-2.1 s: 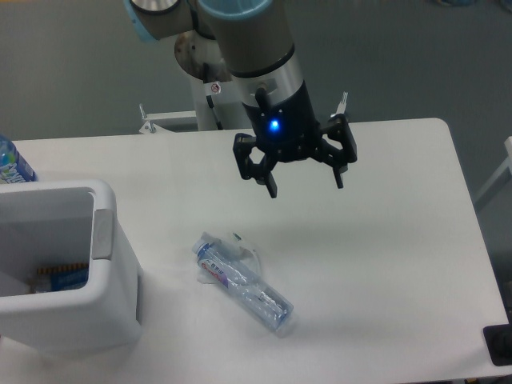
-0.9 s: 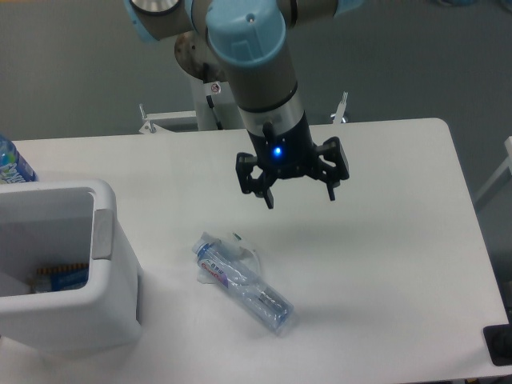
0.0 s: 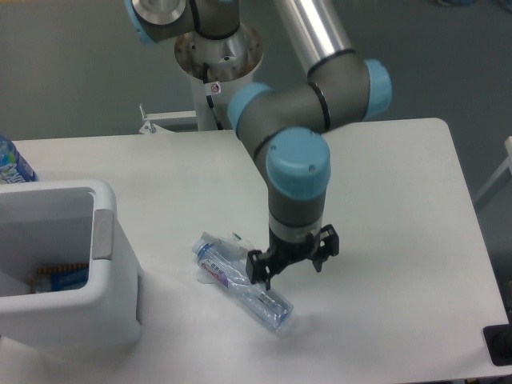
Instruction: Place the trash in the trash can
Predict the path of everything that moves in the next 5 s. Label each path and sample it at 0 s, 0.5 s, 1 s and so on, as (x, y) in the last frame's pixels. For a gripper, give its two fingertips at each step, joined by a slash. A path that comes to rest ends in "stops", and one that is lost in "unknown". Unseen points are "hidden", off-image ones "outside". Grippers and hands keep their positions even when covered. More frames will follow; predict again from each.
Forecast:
clear plastic bottle: (244, 286) (244, 286) (244, 286) (244, 286) (245, 285) (246, 283) (247, 281) (249, 279) (252, 278) (264, 279) (276, 280)
crumpled white plastic wrapper: (230, 258) (230, 258) (230, 258) (230, 258) (231, 257) (232, 256) (234, 254) (236, 252) stops
gripper: (314, 269)/(267, 285) (321, 270)/(282, 295) (308, 285)/(273, 313) (297, 300)/(263, 329) (298, 297)/(264, 325) (293, 300)/(261, 326) (287, 301)/(265, 319) (287, 300)/(265, 317) (287, 301)/(267, 316) (297, 300)/(274, 315) (325, 302)/(293, 317)

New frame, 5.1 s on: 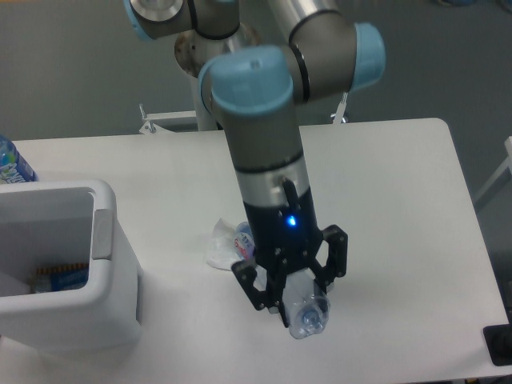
clear plastic bottle: (279, 281) (217, 255) (136, 228) (56, 239) (36, 255) (37, 270) (55, 254) hidden hidden hidden hidden
gripper: (322, 305)/(287, 319) (250, 273)/(206, 283) (152, 258)/(102, 262) (67, 264)/(14, 262) (46, 286)/outside (44, 309)/outside (67, 304)/outside (172, 252)/(97, 261) (276, 241)/(218, 254) (289, 224)/(243, 223) (269, 221)/(228, 229)

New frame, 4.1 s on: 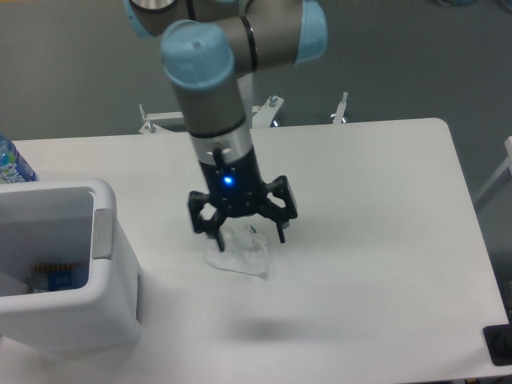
crumpled white plastic wrapper: (238, 250) (238, 250) (238, 250) (238, 250) (238, 251) (232, 255) (220, 259) (206, 263) (166, 257) (60, 235) (32, 246)
gripper: (281, 238)/(227, 246) (284, 220)/(239, 222) (265, 223)/(224, 232) (256, 227)/(216, 237) (254, 225)/(225, 232) (244, 230)/(241, 230) (251, 245)/(249, 246) (258, 278)/(256, 278) (200, 230)/(198, 231) (77, 218)/(74, 218) (46, 226)/(34, 225)

